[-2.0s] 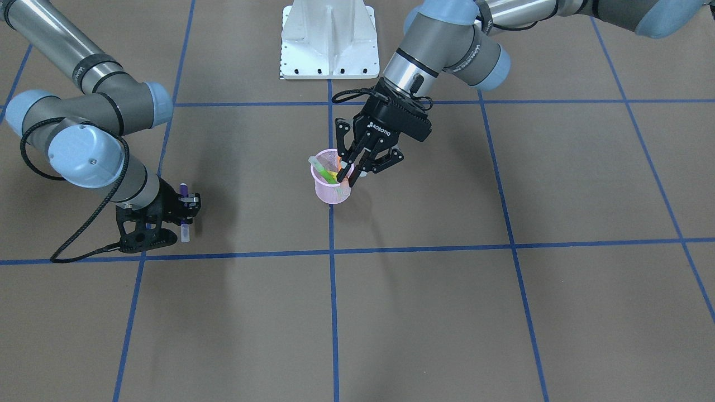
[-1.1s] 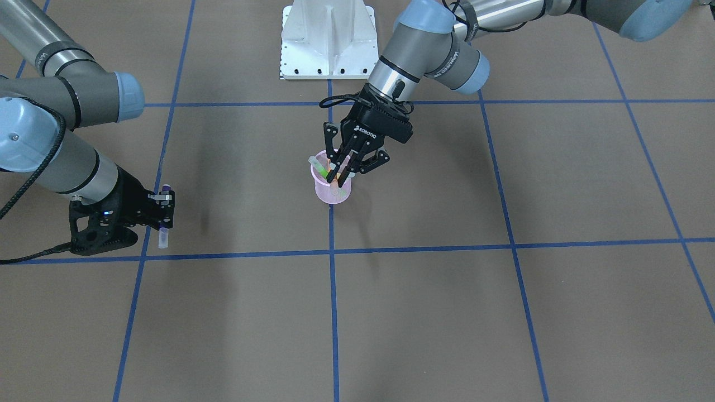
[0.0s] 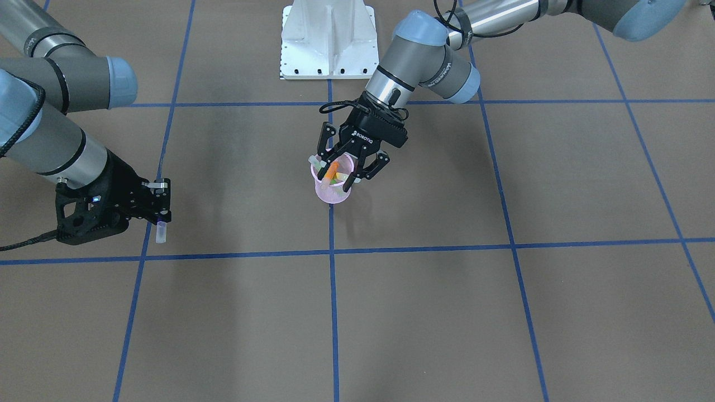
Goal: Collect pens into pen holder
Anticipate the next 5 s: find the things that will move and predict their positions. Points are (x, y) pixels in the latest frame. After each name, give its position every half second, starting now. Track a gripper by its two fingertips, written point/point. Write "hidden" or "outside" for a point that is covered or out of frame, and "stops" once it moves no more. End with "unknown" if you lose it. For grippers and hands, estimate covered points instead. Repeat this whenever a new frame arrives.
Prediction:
purple pen: (161, 211) (167, 203) (178, 195) (228, 179) (278, 163) (322, 149) (326, 153) (329, 158) (332, 162) (334, 167) (336, 172)
robot's left gripper: (339, 190)/(321, 181) (346, 180)/(310, 161) (399, 190)/(358, 175) (463, 209)/(420, 197) (494, 221)/(447, 213) (538, 229)/(488, 224) (552, 236)/(502, 232) (553, 236)/(504, 233) (553, 237)/(504, 234) (553, 238)/(503, 235) (568, 241)/(518, 238)
robot's right gripper: (170, 217)/(161, 220) (170, 213)/(161, 216) (184, 202)/(175, 207) (226, 199)/(217, 205) (300, 177)/(292, 183) (338, 158)/(331, 164) (343, 162)/(336, 166) (340, 169)/(333, 174) (342, 169)/(335, 174) (356, 155)/(330, 172) (347, 148)/(307, 174)

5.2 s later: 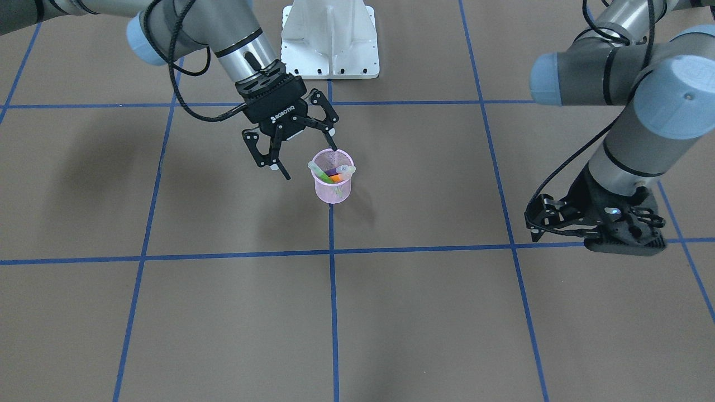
robot's left gripper: (587, 243)/(534, 238) (698, 249)/(634, 235) outside outside outside outside outside outside stops
robot's right gripper: (333, 151)/(291, 177) (244, 175)/(192, 198) (123, 193)/(67, 208) (66, 212)/(9, 219) outside outside outside outside outside outside outside

